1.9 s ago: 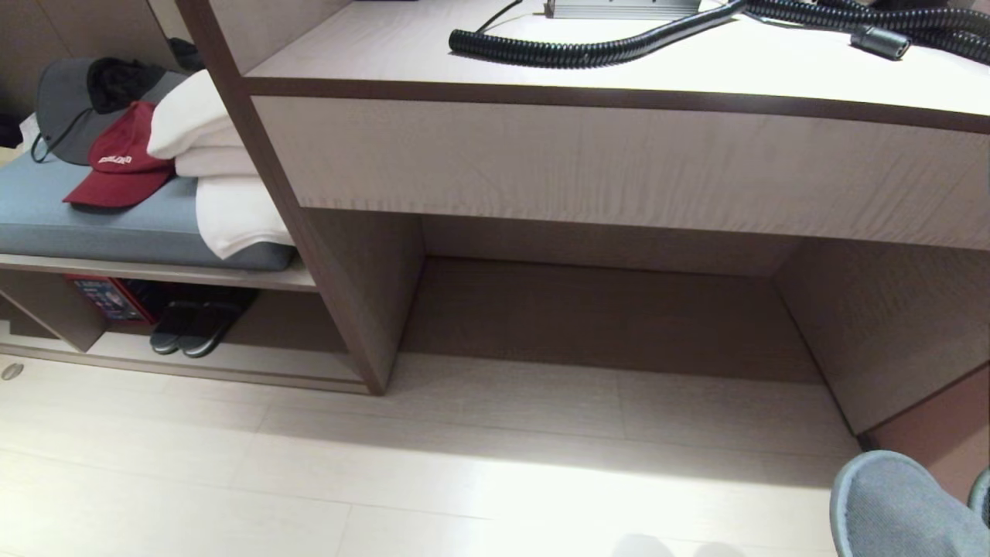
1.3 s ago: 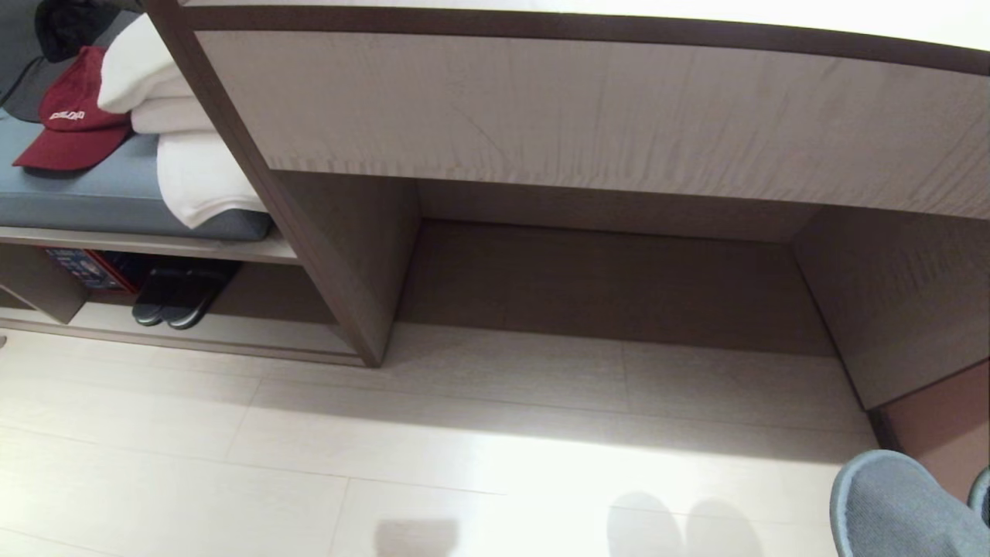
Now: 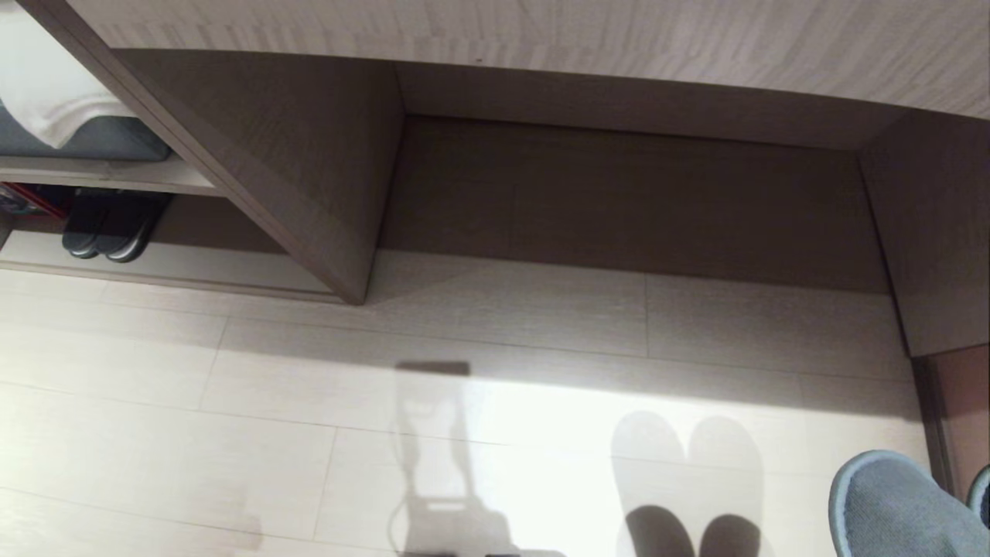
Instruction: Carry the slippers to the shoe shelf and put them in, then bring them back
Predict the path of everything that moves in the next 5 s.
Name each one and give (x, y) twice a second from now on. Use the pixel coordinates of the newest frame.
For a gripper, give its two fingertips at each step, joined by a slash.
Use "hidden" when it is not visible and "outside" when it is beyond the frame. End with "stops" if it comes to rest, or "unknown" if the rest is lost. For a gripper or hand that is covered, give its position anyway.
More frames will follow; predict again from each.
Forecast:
grey fabric slipper: (903, 509) (902, 509) (902, 509) (900, 509) (899, 509) (899, 509) (899, 509) (915, 503) (867, 396) (803, 265) (750, 230)
grey fabric slipper: (981, 498) (981, 498) (981, 498) (979, 498) (979, 498) (979, 498) (979, 498) (985, 492) (943, 394) (888, 273) (837, 240)
robot's right gripper: outside outside outside outside outside outside outside outside (972, 380)/(977, 379) (828, 216)/(831, 216) (782, 215)/(787, 216)

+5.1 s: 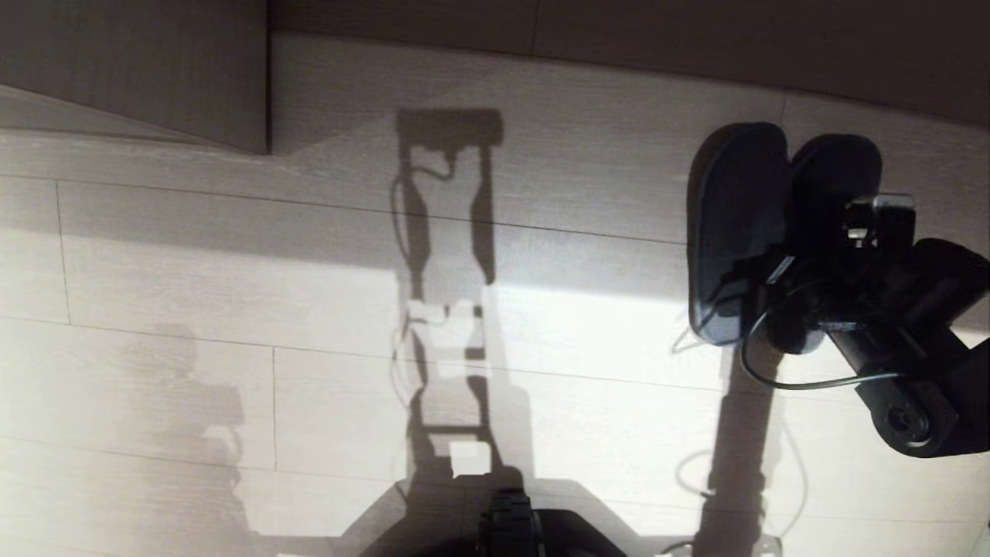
grey fabric slipper: (738, 234) (719, 242) (717, 249) (717, 256) (716, 263) (715, 263) (715, 262) (721, 257) (729, 256) (737, 255) (742, 254)
grey fabric slipper: (824, 243) (833, 259) (830, 263) (827, 267) stops
robot's right gripper: (768, 224)/(785, 225) (745, 239)/(794, 241) (746, 252)/(812, 253) (734, 294)/(804, 288) (750, 290)/(828, 277) (734, 278)/(760, 268) (673, 267)/(675, 266) (710, 231)/(713, 230) (731, 227)/(734, 226) (743, 224)/(745, 223) (799, 220)/(802, 219)

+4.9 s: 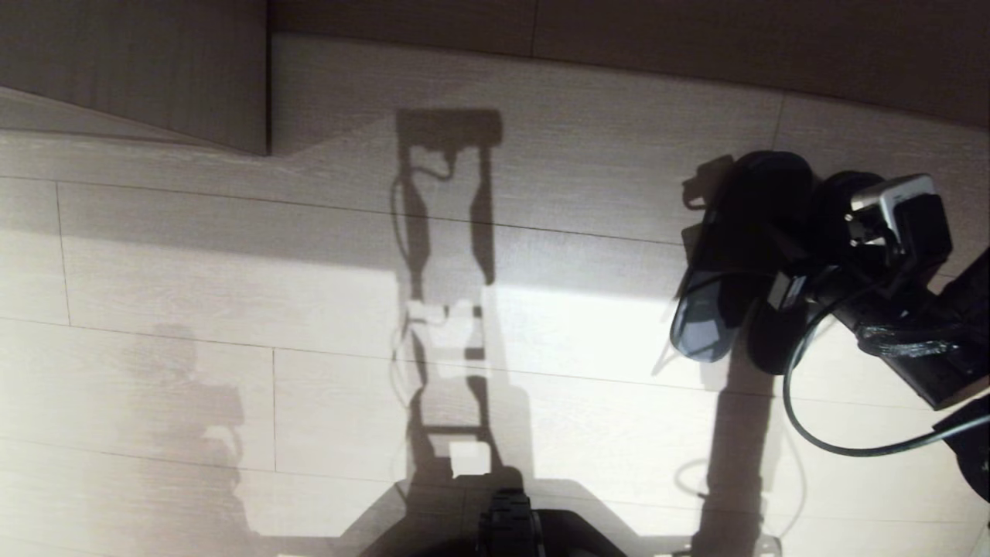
grey fabric slipper: (742, 254) (742, 255) (741, 255) (741, 255) (740, 256) (725, 267) (699, 288) (678, 309) (662, 330) (650, 351) (640, 371)
grey fabric slipper: (820, 271) (821, 271) (821, 271) (818, 271) (817, 272) (799, 282) (767, 302) (742, 321) (721, 340) (705, 360) (693, 381)
robot's right gripper: (771, 219)/(773, 218) (903, 244)/(906, 243) outside outside outside stops

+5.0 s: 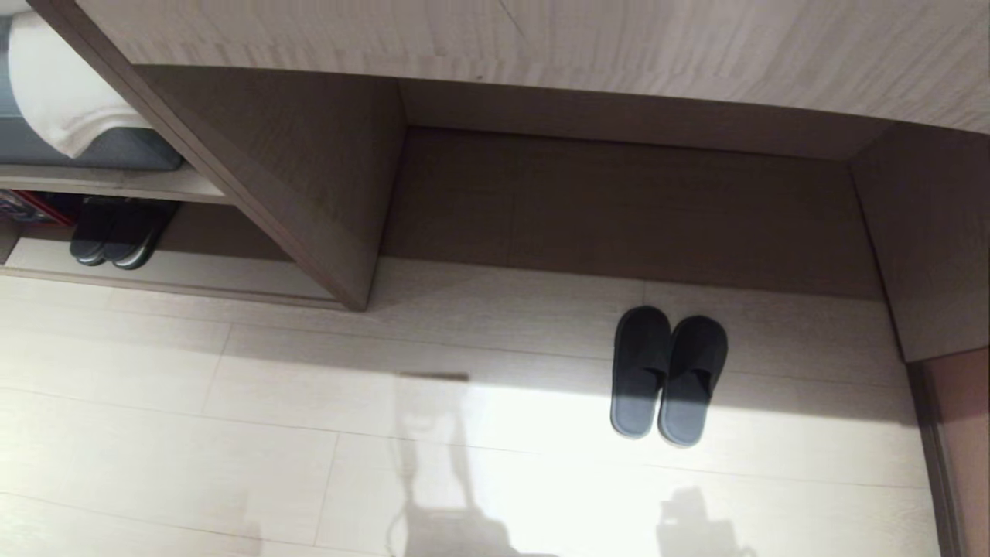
grey fabric slipper: (640, 371) (632, 391) (626, 412) (622, 433) (618, 456) (616, 478) (614, 502) (617, 519) (633, 527) (670, 536) (692, 535)
grey fabric slipper: (693, 381) (683, 399) (674, 419) (670, 441) (665, 463) (662, 486) (661, 508) (664, 524) (683, 532) (721, 539) (743, 539)

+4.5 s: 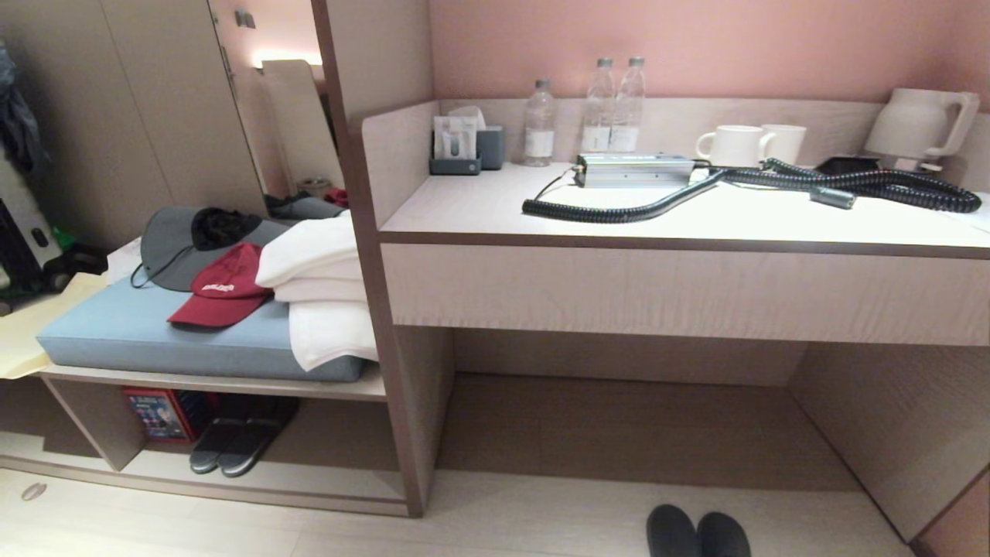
grey fabric slipper: (673, 537) (694, 535) (715, 534) (754, 533) (790, 532) (812, 529) (806, 521) (784, 495) (762, 462) (745, 436) (728, 410)
grey fabric slipper: (724, 540) (744, 538) (764, 537) (803, 535) (837, 533) (857, 531) (851, 523) (826, 498) (803, 467) (783, 440) (763, 413)

